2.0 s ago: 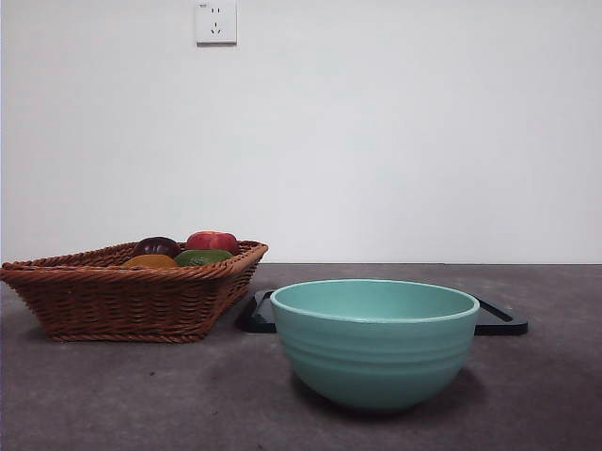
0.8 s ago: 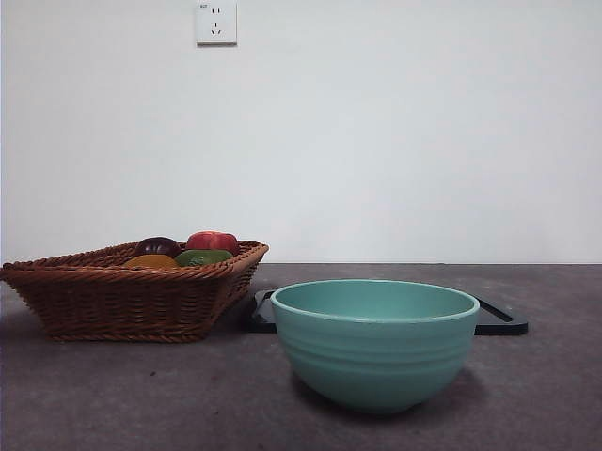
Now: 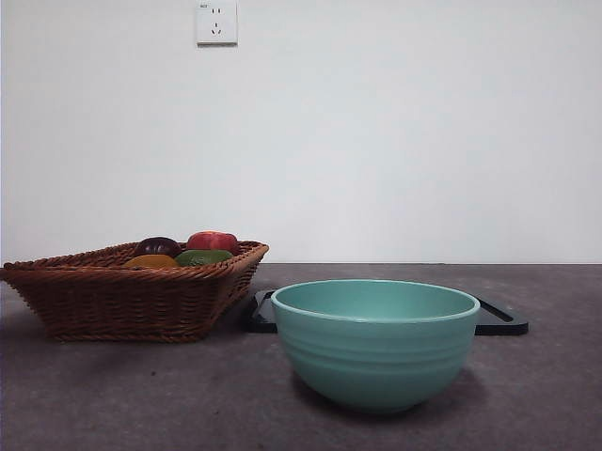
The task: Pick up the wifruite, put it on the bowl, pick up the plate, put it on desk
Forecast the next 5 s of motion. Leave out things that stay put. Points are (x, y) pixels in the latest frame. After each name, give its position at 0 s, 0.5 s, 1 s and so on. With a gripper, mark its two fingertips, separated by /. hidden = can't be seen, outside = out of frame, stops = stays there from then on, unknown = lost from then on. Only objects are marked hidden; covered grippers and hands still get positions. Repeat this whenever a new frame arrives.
orange-brown kiwifruit: (150, 279) (150, 279) (150, 279) (150, 279) (149, 279) (183, 169) (284, 164) (366, 281) (382, 332) (391, 339) (391, 339)
left gripper: outside (43, 57)/(116, 12) (109, 208)/(180, 200) (119, 270)/(186, 267) (126, 279)/(175, 277) (156, 163)/(215, 161) (255, 154)/(327, 152) (340, 266)/(413, 277) (355, 314)/(426, 323) (363, 273)/(438, 274) outside

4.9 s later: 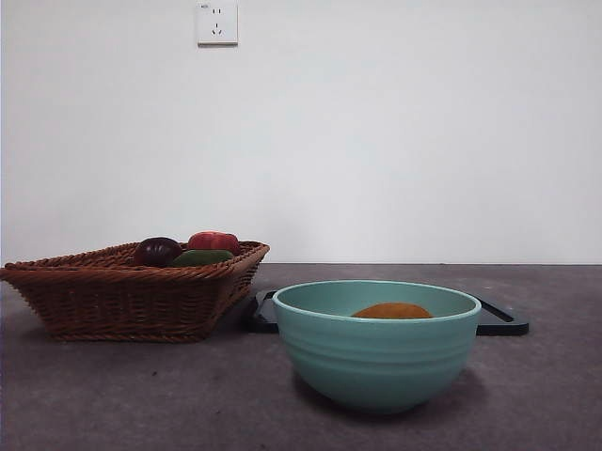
teal bowl: (374, 344) (374, 344) (374, 344) (374, 344) (372, 341) (357, 264) (359, 252) (363, 281) stops
right gripper: outside outside (471, 148)/(535, 195) (435, 230)/(483, 255) (413, 299)/(438, 304) (403, 237)/(416, 240) (400, 232)/(411, 234) (400, 262)/(412, 265) (422, 117)/(451, 127) (487, 1)/(515, 25) (516, 8)/(545, 45)

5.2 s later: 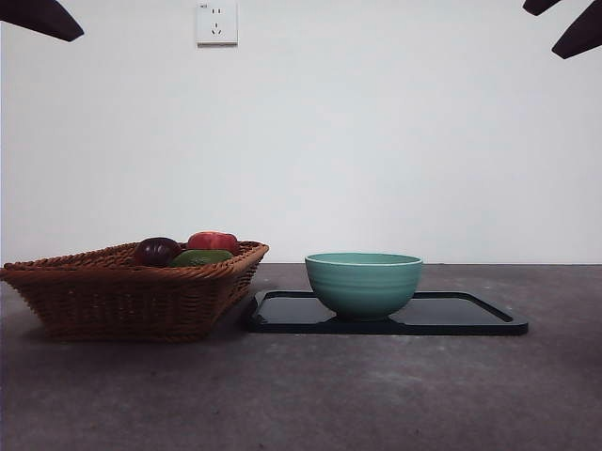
left gripper: (80, 38)/(107, 0) (125, 19)/(155, 1) (306, 81)/(350, 46) (348, 217)/(387, 212) (357, 261)/(393, 261) (357, 279)/(389, 279) (358, 281)/(384, 280) (337, 200)/(368, 197) (303, 72)/(344, 65) outside outside
right gripper: (529, 11)/(558, 54) (529, 11)/(558, 54) (543, 9)/(572, 54) outside outside outside outside outside outside outside outside

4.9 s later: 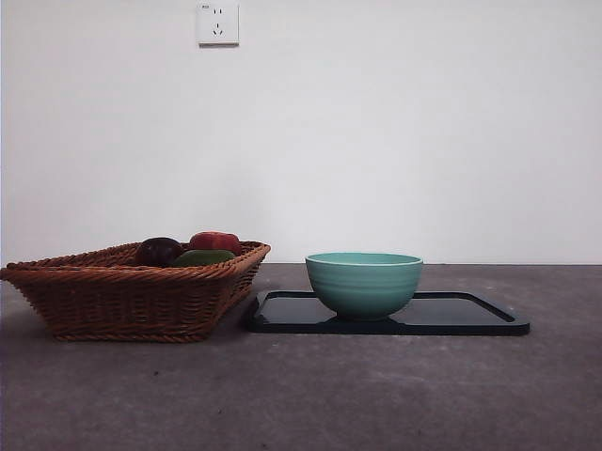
orange-brown kiwifruit: hidden (115, 177) (139, 263) (140, 280) stops
teal bowl: (362, 285) (362, 285) (362, 285) (362, 285) (362, 285) (362, 285) (362, 285) (362, 285) (362, 285) (362, 285) (363, 272)
left gripper: outside (94, 162)/(148, 166) (120, 258)/(169, 261) (121, 276)/(168, 275) (112, 261)/(177, 255) (114, 158)/(176, 140) (99, 45)/(147, 24) (78, 7)/(123, 0) (71, 3)/(118, 0) stops
right gripper: outside outside outside outside outside outside outside outside (434, 113)/(484, 133) (402, 212)/(450, 225) (398, 264)/(421, 271)

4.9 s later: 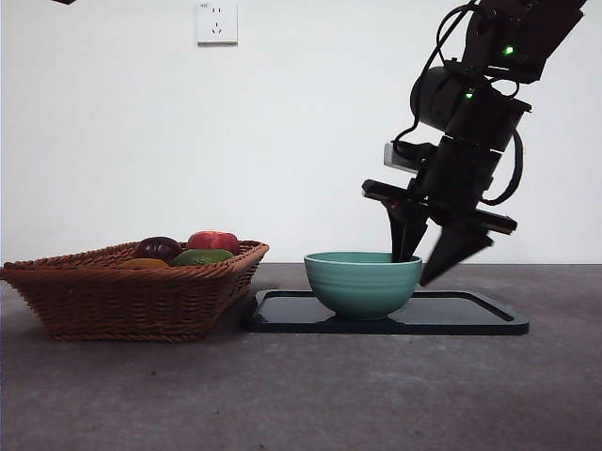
teal bowl: (362, 285) (370, 179) (392, 111) (377, 290) (370, 339) stops
right gripper: (396, 277)/(421, 285) (411, 173)/(421, 176) (445, 97)/(466, 104) (423, 271)/(442, 275) (402, 312)/(454, 317) (441, 104)/(499, 142) (513, 51)/(565, 103) (568, 58)/(600, 114) (583, 77)/(600, 132) stops

